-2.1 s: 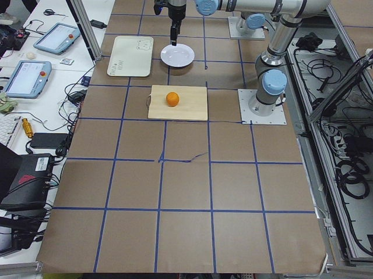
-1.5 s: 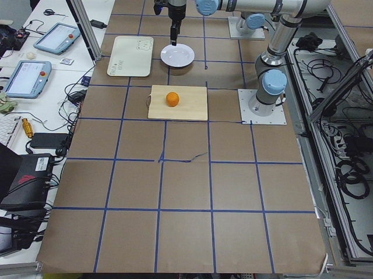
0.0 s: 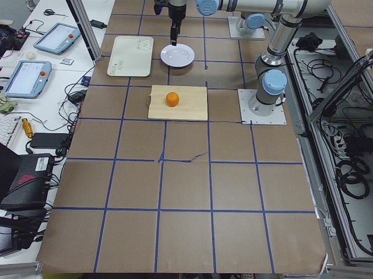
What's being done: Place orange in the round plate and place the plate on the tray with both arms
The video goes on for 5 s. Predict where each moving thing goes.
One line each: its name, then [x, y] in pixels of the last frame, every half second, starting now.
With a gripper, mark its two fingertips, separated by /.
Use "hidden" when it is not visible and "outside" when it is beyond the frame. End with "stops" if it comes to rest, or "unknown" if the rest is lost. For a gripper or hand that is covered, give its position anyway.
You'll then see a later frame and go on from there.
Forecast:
orange: [173, 99] [173, 99] [173, 99] [173, 99] [173, 99] [173, 99] [171, 93] [173, 80] [177, 65] [181, 52] [180, 52]
robot's left gripper: [174, 46]/[178, 35] [174, 50]/[177, 38] [174, 69]/[176, 58] [174, 89]/[176, 78] [173, 101]/[176, 89] [171, 104]/[175, 94] [169, 101]/[172, 92] [172, 81]/[173, 73] [180, 62]/[180, 54] [182, 57]/[180, 49] [179, 58]/[177, 48]

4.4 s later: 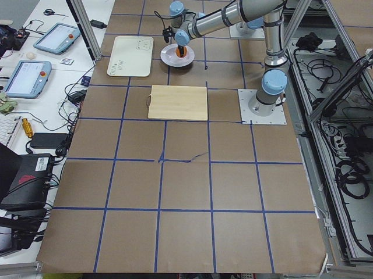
robot's left gripper: [182, 56]/[181, 48] [180, 58]/[178, 48] [175, 56]/[175, 46] [178, 46]/[178, 36] [179, 36]/[179, 25] stops
robot's right gripper: outside outside outside outside [168, 2]/outside [175, 27]/[175, 22] [179, 42]/[181, 39] [180, 47]/[182, 45] [181, 48]/[183, 46] stops

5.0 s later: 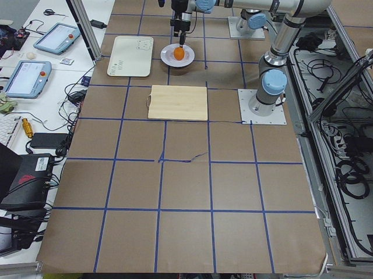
orange: [179, 53] [179, 53] [179, 52] [179, 52] [179, 53] [177, 51] [170, 45] [155, 43] [135, 44] [135, 47] [135, 50]
white round plate: [177, 55] [177, 55] [178, 54] [178, 54] [177, 54] [175, 53] [168, 47] [153, 45] [133, 45] [133, 49] [133, 52]
robot's right gripper: [182, 50]/[183, 48] [182, 51]/[183, 50] [183, 52]/[183, 51] [182, 51]/[182, 50] [182, 50]/[182, 50] [182, 50]/[182, 50] [178, 47]/[178, 47] [156, 38]/[156, 38] [140, 43]/[140, 43] [140, 49]/[140, 49] [139, 47]/[141, 46]

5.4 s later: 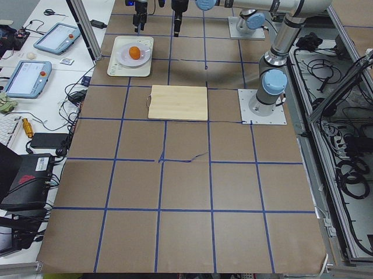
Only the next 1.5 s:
robot's right gripper: [138, 32]/[144, 31] [157, 5]/outside outside outside

